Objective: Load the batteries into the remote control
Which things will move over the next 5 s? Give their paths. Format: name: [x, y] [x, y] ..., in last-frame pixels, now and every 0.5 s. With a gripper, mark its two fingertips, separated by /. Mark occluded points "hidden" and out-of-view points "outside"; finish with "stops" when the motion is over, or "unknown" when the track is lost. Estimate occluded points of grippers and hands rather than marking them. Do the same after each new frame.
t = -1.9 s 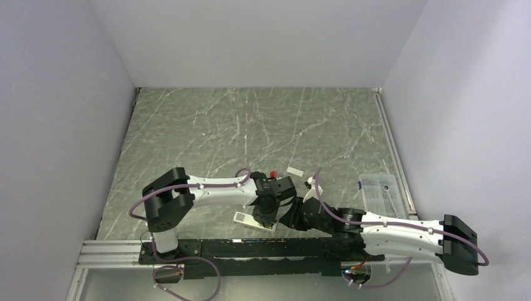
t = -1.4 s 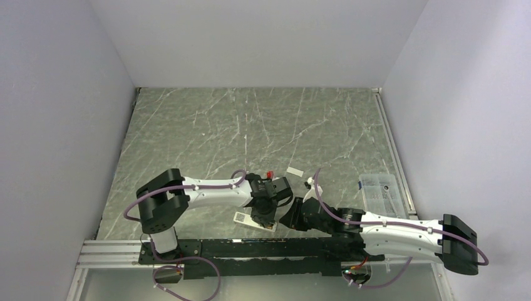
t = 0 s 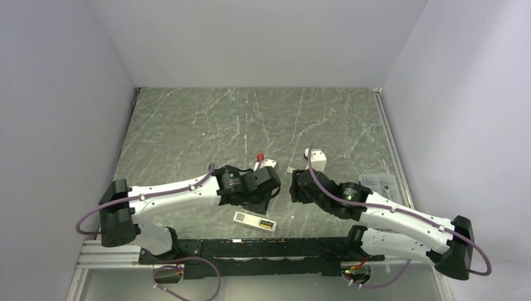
robot's left gripper: [258, 207]/[265, 210] [237, 195]/[261, 202] [223, 190]/[246, 197] [213, 192]/[236, 201] [209, 197]/[232, 206] stops
robot's right gripper: [291, 189]/[304, 188] [290, 181]/[308, 176] [284, 170]/[302, 165] [282, 165]/[296, 162] [284, 165]/[295, 163] [284, 168]/[294, 166] [286, 180]/[296, 177] [289, 186]/[296, 184] [289, 190]/[294, 189] [290, 211]/[295, 209] [292, 232]/[298, 230]

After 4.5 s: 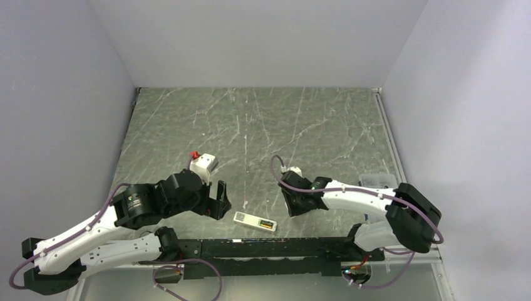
white battery cover: hidden hidden hidden [292, 223] [292, 223] [292, 223] [292, 230] [292, 240] [294, 243] [294, 244] hidden
robot's right gripper: [290, 213]/[295, 211] [292, 233]/[298, 231] [290, 228]/[302, 226] [288, 217]/[300, 215] [288, 208]/[295, 207] [288, 212]/[291, 211] [288, 218]/[291, 217] [287, 227]/[290, 226] [289, 229]/[298, 228] [287, 238]/[299, 237] [289, 244]/[301, 243]

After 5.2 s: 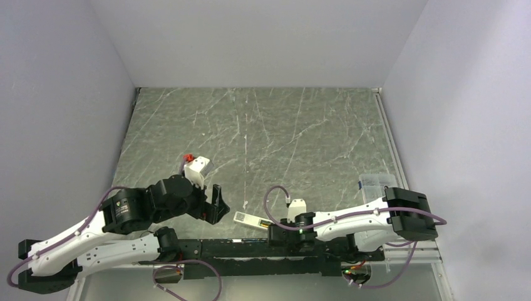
robot's right gripper: [288, 245]/[299, 244] [289, 245]/[294, 245] [292, 244]/[294, 244] [287, 243]/[299, 242] [283, 241]/[296, 241] [287, 240]/[296, 240] [290, 240]/[295, 240] [289, 239]/[294, 239] [287, 231]/[292, 229] [278, 219]/[283, 216] [270, 219]/[273, 214]

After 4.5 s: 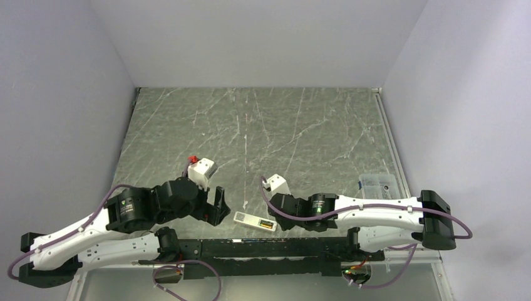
white battery cover: hidden hidden [261, 215] [261, 218] hidden hidden hidden hidden hidden hidden [269, 225]
robot's right gripper: [278, 219]/[282, 216] [270, 219]/[273, 214] [267, 221]/[269, 216] [267, 226]/[269, 221] [267, 227]/[268, 221] [267, 227]/[268, 221] [267, 226]/[269, 221] [267, 226]/[269, 220] [266, 227]/[268, 220] [266, 226]/[268, 219] [267, 215]/[273, 208]

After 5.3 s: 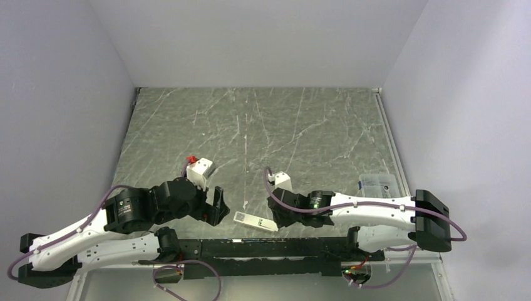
robot's left gripper: [207, 198]/[229, 209] [207, 198]/[229, 209] [207, 198]/[229, 209] [207, 198]/[229, 209] [207, 198]/[229, 209] [207, 198]/[229, 209] [207, 198]/[229, 209] [207, 198]/[229, 209] [207, 198]/[230, 209] [210, 208]/[232, 214] [219, 213]/[235, 213]
robot's right gripper: [275, 219]/[282, 215] [278, 225]/[286, 225] [275, 225]/[284, 225] [273, 224]/[282, 224] [270, 224]/[280, 224] stops

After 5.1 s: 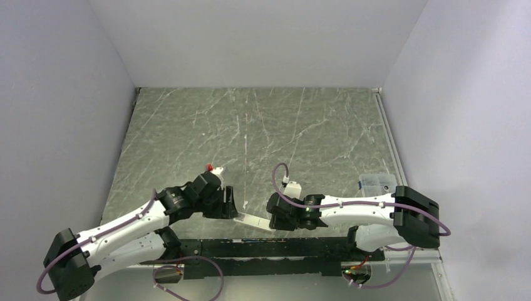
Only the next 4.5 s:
robot's left gripper: [223, 213]/[237, 214] [228, 218]/[238, 219] [232, 219]/[239, 219] [233, 219]/[239, 220] [233, 219]/[239, 220] [232, 219]/[238, 219] [228, 212]/[241, 212] [214, 201]/[234, 201] [197, 204]/[219, 202] [193, 205]/[215, 203]
robot's right gripper: [271, 225]/[277, 225] [271, 225]/[277, 226] [271, 225]/[276, 226] [271, 225]/[275, 226] [270, 225]/[276, 226] [271, 222]/[283, 224] [275, 217]/[290, 216] [264, 221]/[282, 211] [258, 232]/[271, 216] [260, 234]/[270, 219]

